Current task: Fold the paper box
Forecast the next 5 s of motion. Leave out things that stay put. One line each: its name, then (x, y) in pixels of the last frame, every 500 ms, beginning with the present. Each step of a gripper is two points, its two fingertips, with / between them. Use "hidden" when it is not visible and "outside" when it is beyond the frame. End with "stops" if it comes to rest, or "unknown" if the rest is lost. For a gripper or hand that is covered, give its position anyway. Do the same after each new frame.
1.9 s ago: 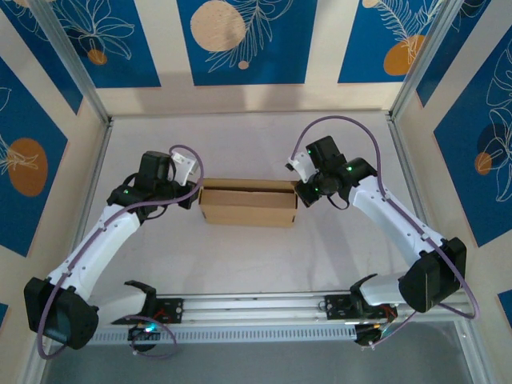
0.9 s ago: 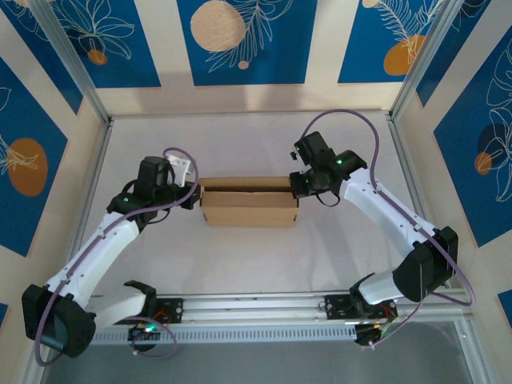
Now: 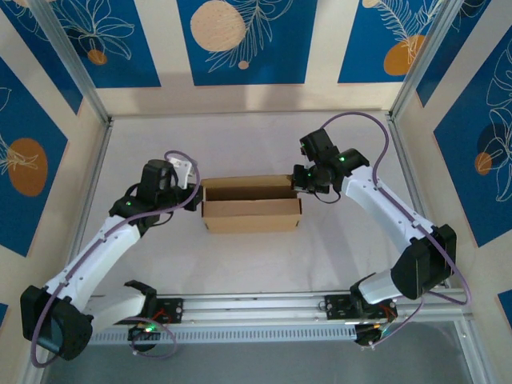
brown cardboard box: (251, 204) (251, 208) (255, 211) (260, 213) (263, 216) (264, 217) (264, 214) (265, 202) (266, 197) (267, 191) (269, 185)
robot's left gripper: (204, 190)/(204, 190) (204, 195)/(204, 195) (205, 199)/(205, 199) (209, 202)/(209, 202) (212, 203)/(212, 203) (212, 202)/(212, 202) (212, 201)/(212, 201) (215, 195)/(215, 195) (216, 192)/(216, 192) (219, 191)/(219, 192) (219, 184)/(219, 184)
robot's right gripper: (296, 186)/(297, 186) (297, 191)/(298, 191) (288, 193)/(302, 192) (285, 188)/(306, 174) (268, 219)/(273, 188) (263, 235)/(263, 205) (263, 223)/(263, 207) (263, 218)/(264, 207) (263, 217)/(264, 207) (261, 216)/(263, 200) (258, 206)/(265, 174)

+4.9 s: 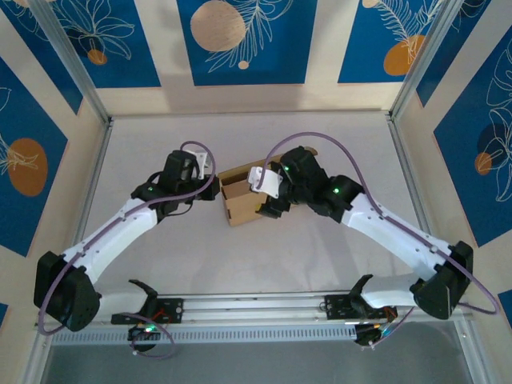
brown cardboard box: (267, 185) (274, 184) (277, 183) (281, 182) (284, 181) (284, 181) (285, 181) (288, 182) (293, 187) (298, 193) (303, 195)
robot's left gripper: (219, 184)/(219, 184) (220, 190)/(220, 190) (220, 191)/(221, 191) (223, 188)/(223, 188) (236, 191)/(236, 191) (236, 193)/(236, 194) (238, 191)/(238, 191) (243, 194)/(243, 194) (245, 197)/(245, 197) (249, 199)/(249, 199) (252, 192)/(252, 192)
robot's right gripper: (257, 204)/(264, 176) (263, 222)/(265, 190) (265, 200)/(277, 168) (285, 201)/(279, 170) (275, 193)/(267, 164) (283, 179)/(279, 147) (306, 206)/(297, 175) (294, 196)/(286, 167) (288, 184)/(282, 154) (289, 184)/(283, 153) (311, 208)/(305, 174)

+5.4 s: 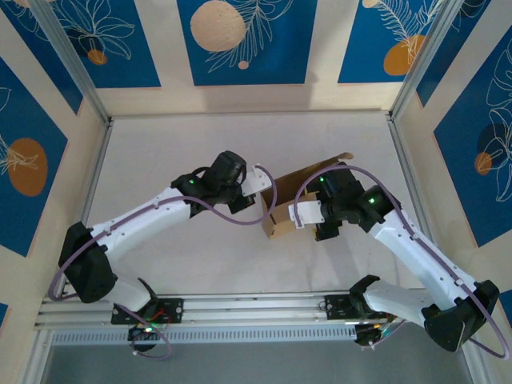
brown cardboard box: (307, 198) (309, 202) (308, 200) (309, 200) (310, 203) (312, 206) (313, 207) (313, 207) (311, 208) (310, 209) (305, 213)
robot's left gripper: (253, 191)/(253, 191) (256, 196)/(256, 197) (256, 204)/(256, 204) (257, 207)/(257, 207) (261, 216)/(261, 216) (265, 217)/(265, 217) (265, 216)/(265, 216) (265, 217)/(265, 217) (266, 217)/(266, 217) (264, 213)/(264, 213) (255, 206)/(255, 206)
robot's right gripper: (315, 228)/(308, 195) (307, 212)/(301, 181) (305, 213)/(298, 182) (304, 210)/(298, 185) (304, 207)/(301, 193) (306, 207)/(301, 179) (309, 213)/(304, 181) (312, 223)/(306, 191) (306, 221)/(299, 191) (300, 212)/(299, 194) (292, 211)/(293, 196)

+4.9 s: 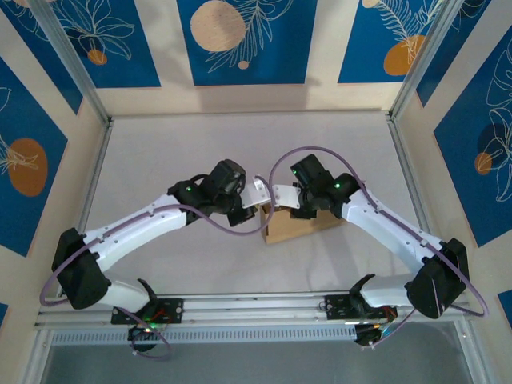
brown cardboard box: (306, 213) (298, 214) (289, 218) (293, 222) (297, 224) (295, 222) (294, 221) (292, 220) (290, 218) (287, 216) (282, 211)
robot's left gripper: (257, 207)/(257, 207) (248, 202)/(248, 202) (241, 196)/(241, 196) (241, 199)/(241, 199) (242, 198)/(242, 198) (243, 195)/(243, 195) (242, 197)/(242, 197) (242, 194)/(242, 194) (240, 194)/(240, 194) (236, 191)/(236, 191) (230, 187)/(230, 187)
robot's right gripper: (293, 211)/(294, 196) (282, 209)/(285, 196) (269, 214)/(275, 197) (273, 228)/(279, 202) (291, 237)/(296, 207) (300, 232)/(304, 211) (298, 229)/(301, 213) (296, 227)/(299, 211) (294, 225)/(298, 209) (291, 224)/(295, 205) (284, 217)/(293, 194)

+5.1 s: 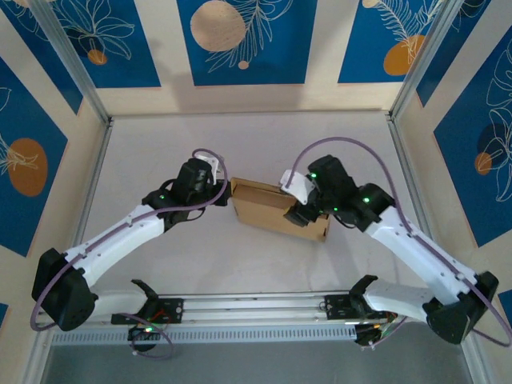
robot's right gripper: (287, 211)/(298, 190) (314, 198)/(324, 189) (326, 199)/(342, 190) (325, 204)/(344, 193) (330, 213)/(348, 201) (331, 210)/(352, 194) (338, 201)/(348, 194) (336, 197)/(338, 197) (335, 193)/(335, 194) stops

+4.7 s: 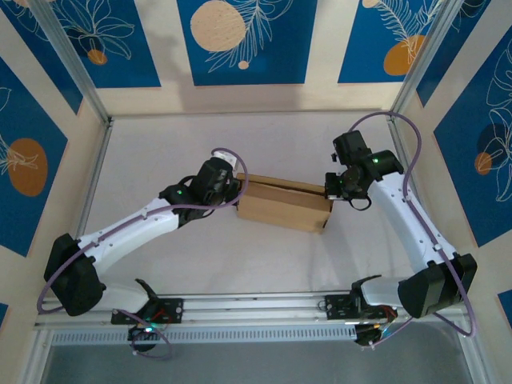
robot's left gripper: (237, 183)/(237, 183) (237, 183)/(237, 183) (236, 184)/(236, 184) (234, 190)/(234, 190) (232, 190)/(232, 190) (232, 189)/(232, 189) (232, 189)/(232, 189) (232, 188)/(233, 188) (227, 193)/(235, 194) (226, 185)/(237, 188) (226, 180)/(237, 180)
robot's right gripper: (334, 194)/(334, 194) (334, 193)/(334, 193) (331, 195)/(332, 195) (329, 195)/(330, 195) (312, 208)/(334, 208) (310, 203)/(330, 202) (326, 196)/(335, 202) (324, 204)/(330, 208) stops

